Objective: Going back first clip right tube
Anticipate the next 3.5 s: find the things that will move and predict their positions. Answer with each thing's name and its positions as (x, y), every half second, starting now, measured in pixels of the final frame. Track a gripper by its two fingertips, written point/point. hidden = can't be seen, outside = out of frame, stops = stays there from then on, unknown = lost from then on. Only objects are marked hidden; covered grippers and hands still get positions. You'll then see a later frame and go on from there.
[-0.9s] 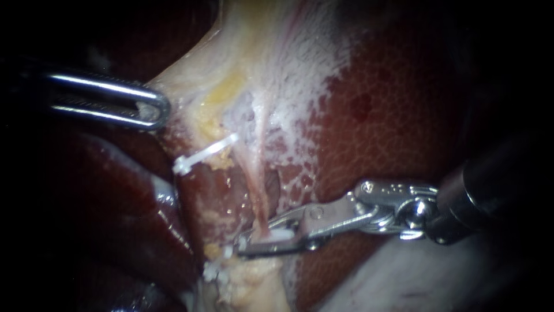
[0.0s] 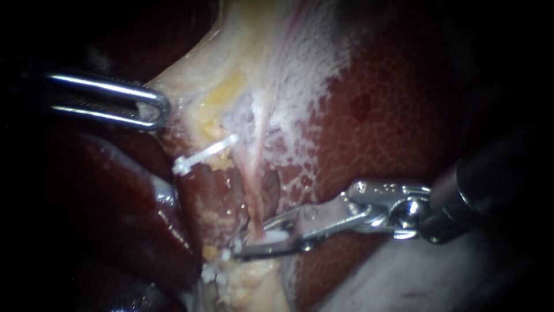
white surgical clip: (261, 239) (260, 236) (260, 233) (261, 234) (261, 234) (264, 233) (272, 231) (275, 231)
white surgical clip: (205, 154) (205, 154) (205, 154) (205, 154) (206, 154) (213, 157) (240, 163) (263, 166)
pale yellowish gallbladder: (235, 76) (235, 76) (235, 76) (235, 76) (236, 76) (239, 77) (250, 79) (259, 81)
left gripper: (168, 115)/(164, 109) (167, 116)/(164, 110) (167, 116)/(163, 110) (166, 116)/(162, 110) (168, 117)/(164, 111) (175, 122)/(172, 115) (205, 138)/(202, 131) (232, 148)/(229, 140)
right gripper: (235, 242)/(234, 257) (239, 221)/(241, 257) (250, 201)/(256, 256) (288, 187)/(298, 246) (326, 170)/(339, 233) (336, 156)/(349, 222) stops

